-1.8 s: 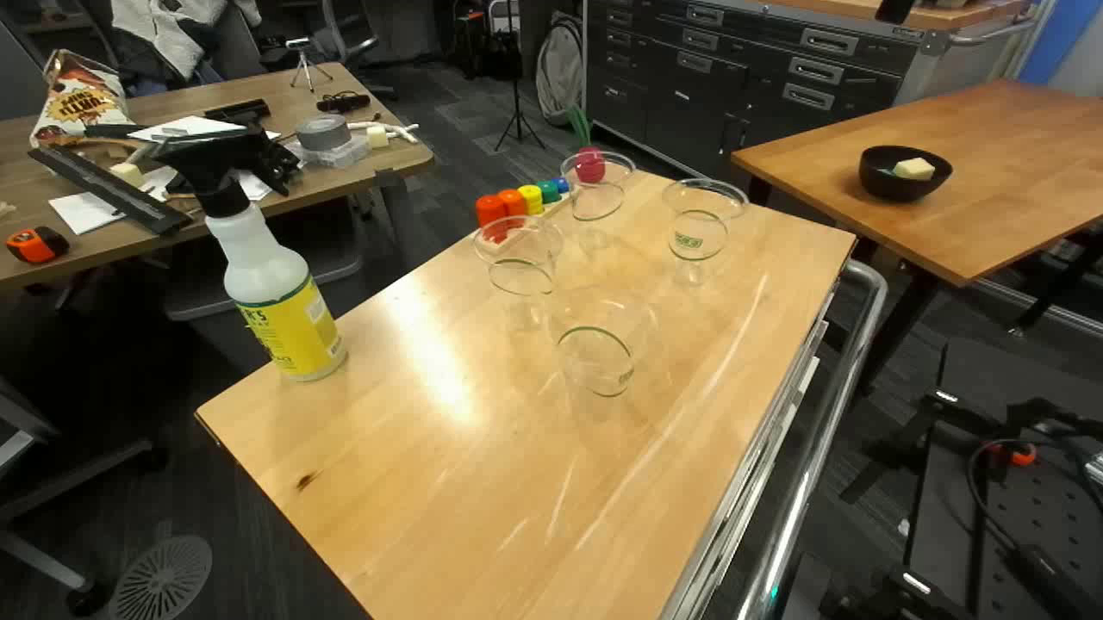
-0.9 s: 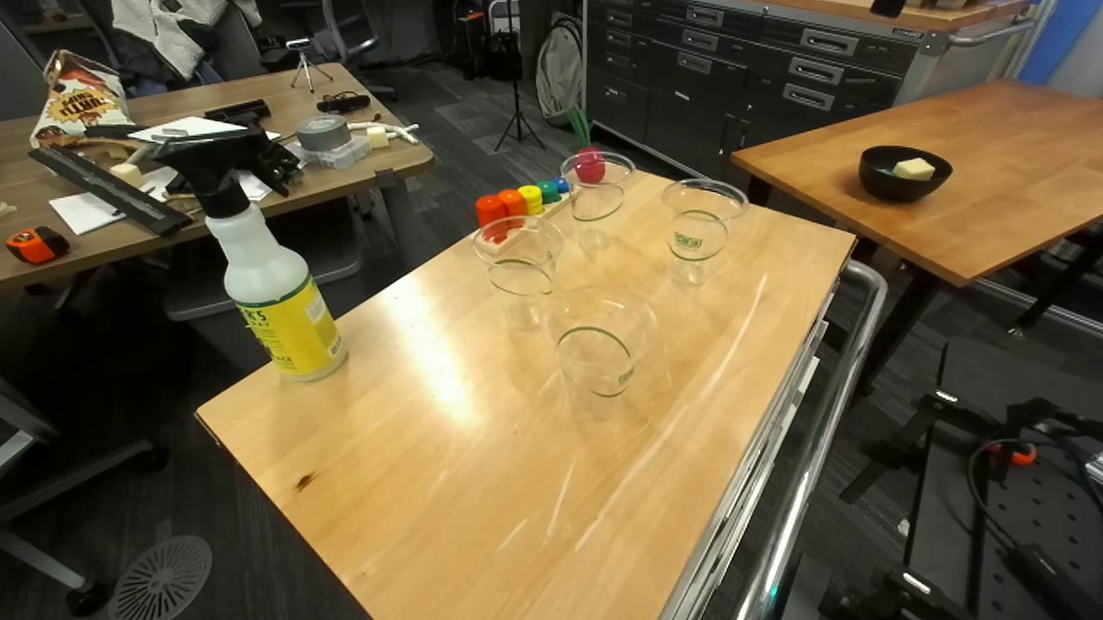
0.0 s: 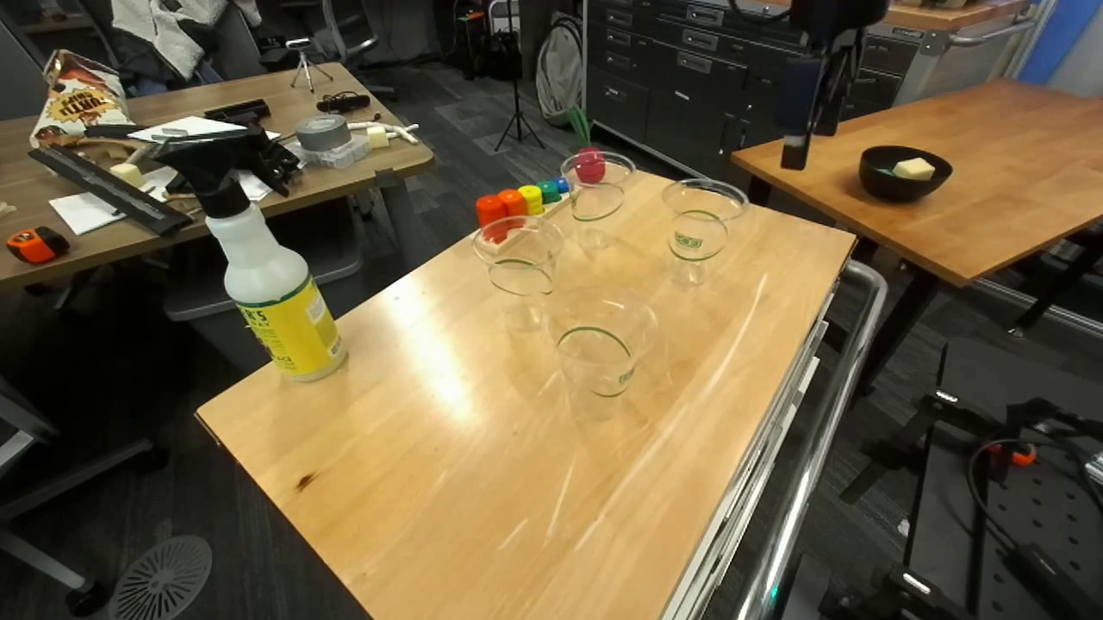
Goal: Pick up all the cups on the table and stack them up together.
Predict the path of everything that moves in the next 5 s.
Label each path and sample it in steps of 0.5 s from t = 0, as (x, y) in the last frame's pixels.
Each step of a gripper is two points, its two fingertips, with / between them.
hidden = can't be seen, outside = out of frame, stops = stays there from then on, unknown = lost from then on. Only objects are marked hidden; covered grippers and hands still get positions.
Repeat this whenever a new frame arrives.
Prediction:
clear plastic cup: (700, 229) (700, 229) (700, 229) (702, 228) (713, 213) (689, 162) (639, 91) (591, 116) (584, 105) (605, 134) (581, 158)
gripper: (820, 139)/(792, 172) (775, 172)/(742, 203) (754, 176)/(721, 205) (736, 215)/(722, 227) (725, 194)/(723, 195) (745, 127)/(743, 128) (669, 73)/(666, 74) (617, 107)/(615, 107) (612, 93)/(609, 94) (634, 122)/(632, 122) (604, 149)/(602, 149)

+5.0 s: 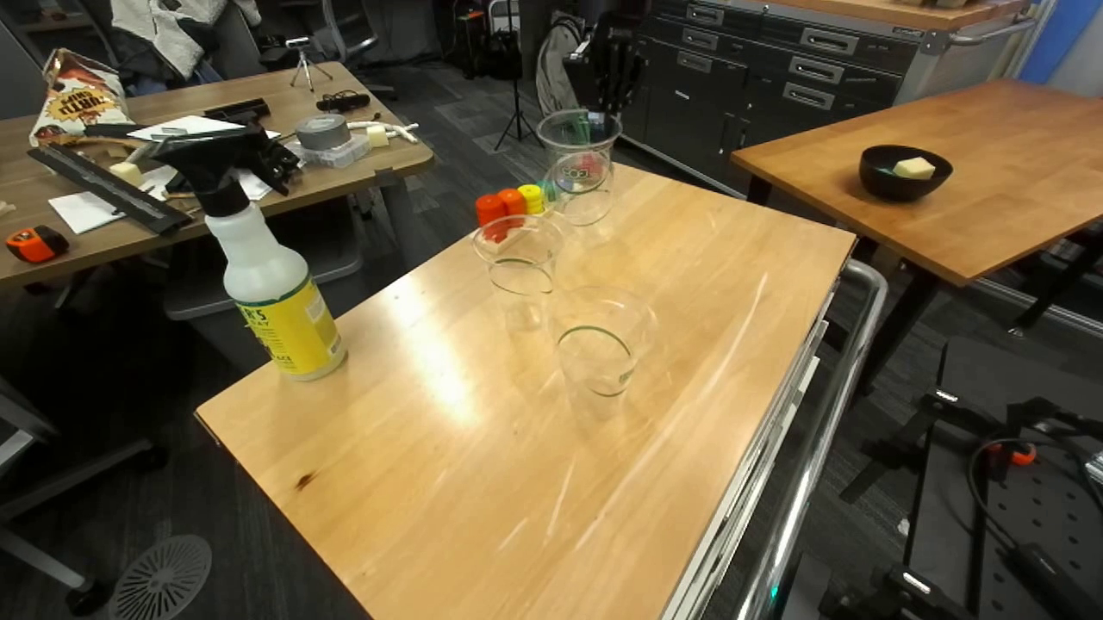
clear plastic cup: (581, 158) (587, 168) (594, 177) (600, 186) (600, 186) (600, 186) (602, 186) (603, 186) (607, 186) (619, 151) (620, 123)
clear plastic cup: (584, 200) (589, 198) (594, 196) (598, 195) (598, 195) (598, 195) (600, 195) (602, 195) (605, 195) (618, 161) (620, 135)
gripper: (604, 149)/(602, 149) (602, 144)/(600, 145) (619, 145)/(614, 150) (629, 127)/(606, 146) (639, 120)/(608, 146) (651, 133)/(619, 158) (649, 143)/(616, 163) (636, 157)/(625, 163) (637, 157)/(633, 158) (664, 137)/(660, 138) (658, 74)/(654, 75)

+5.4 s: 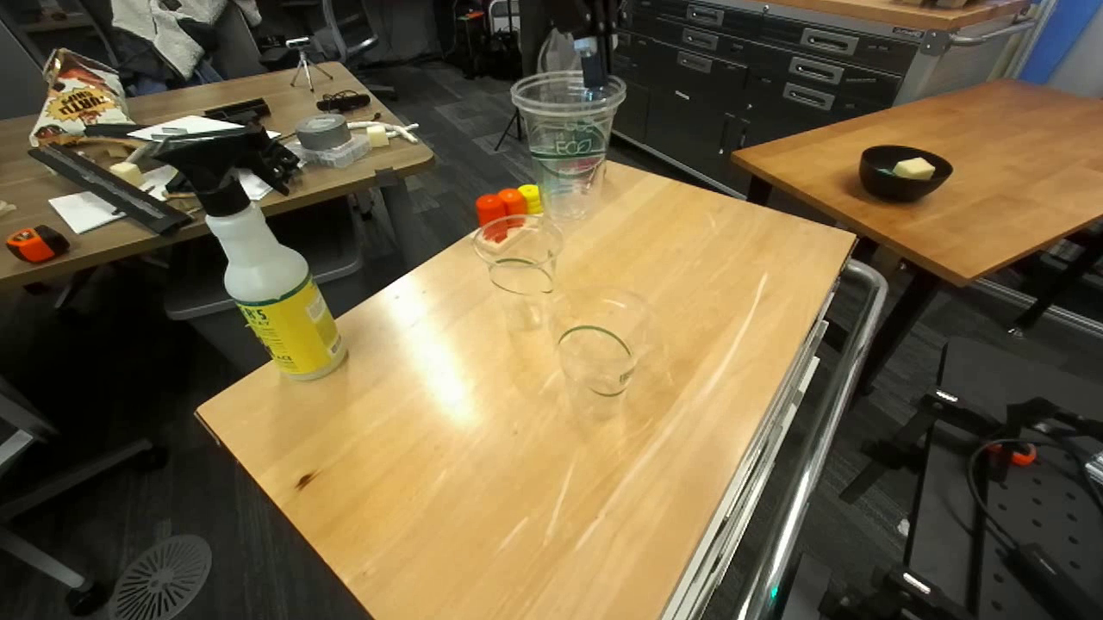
clear plastic cup: (567, 138) (536, 173) (530, 198) (533, 233) (534, 260) (534, 260) (534, 260) (534, 261) (531, 243) (549, 176) (606, 122)
clear plastic cup: (567, 150) (537, 185) (531, 209) (533, 243) (534, 269) (534, 269) (534, 269) (534, 269) (533, 251) (552, 187) (606, 136)
clear plastic cup: (521, 272) (522, 272) (523, 272) (528, 274) (533, 276) (533, 276) (533, 276) (533, 276) (534, 259) (554, 197) (607, 149)
gripper: (604, 89)/(600, 91) (568, 126)/(564, 127) (554, 148)/(550, 150) (568, 171)/(555, 181) (571, 163)/(538, 189) (579, 177)/(544, 207) (581, 191)/(545, 221) (567, 228)/(548, 244) (552, 228)/(549, 231) (567, 157)/(563, 159) (633, 73)/(629, 73)

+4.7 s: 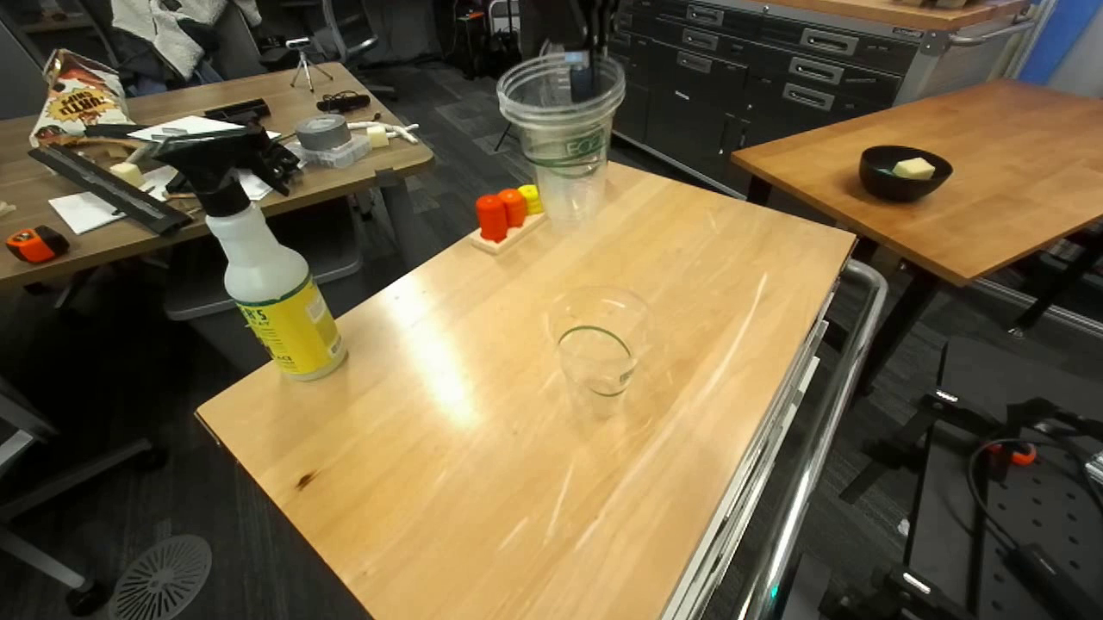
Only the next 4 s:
clear plastic cup: (565, 133) (636, 119) (636, 207) (616, 240) (620, 268) (618, 290) (610, 317) stops
clear plastic cup: (567, 145) (636, 135) (634, 219) (615, 252) (618, 278) (617, 300) (610, 325) stops
clear plastic cup: (569, 157) (636, 148) (634, 231) (614, 264) (618, 290) (616, 310) (608, 332) stops
gripper: (591, 104)/(587, 106) (660, 85)/(658, 85) (656, 170)/(654, 171) (636, 201)/(633, 204) (642, 234)/(640, 237) (638, 251)/(635, 254) (631, 236)/(616, 256) (662, 138)/(628, 171) (751, 20)/(693, 34)

